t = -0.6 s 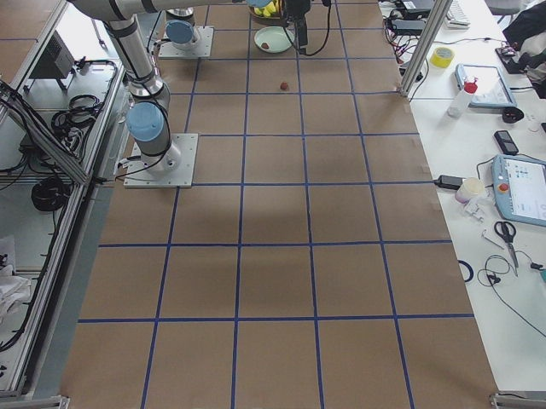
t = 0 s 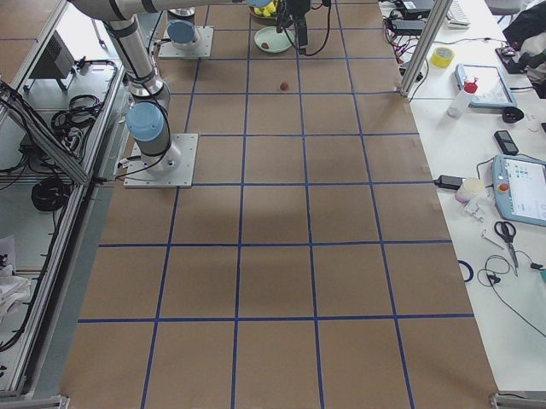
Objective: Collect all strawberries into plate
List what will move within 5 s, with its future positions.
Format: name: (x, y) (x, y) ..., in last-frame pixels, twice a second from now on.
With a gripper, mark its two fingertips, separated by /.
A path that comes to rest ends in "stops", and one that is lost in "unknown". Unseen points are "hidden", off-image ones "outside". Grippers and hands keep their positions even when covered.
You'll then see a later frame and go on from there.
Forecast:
red strawberry: (284, 85) (284, 85) (284, 85) (284, 85) (285, 83) (288, 77) (291, 71) (293, 67) hidden hidden (281, 41)
robot's left gripper: (276, 27)/(278, 32) (276, 24)/(283, 36) (284, 39)/(291, 51) (283, 58)/(292, 68) (281, 73)/(291, 84) (280, 82)/(288, 90) (284, 82)/(288, 85) (292, 56)/(294, 60) (287, 31)/(287, 35) (282, 26)/(282, 30) (285, 14)/(284, 25)

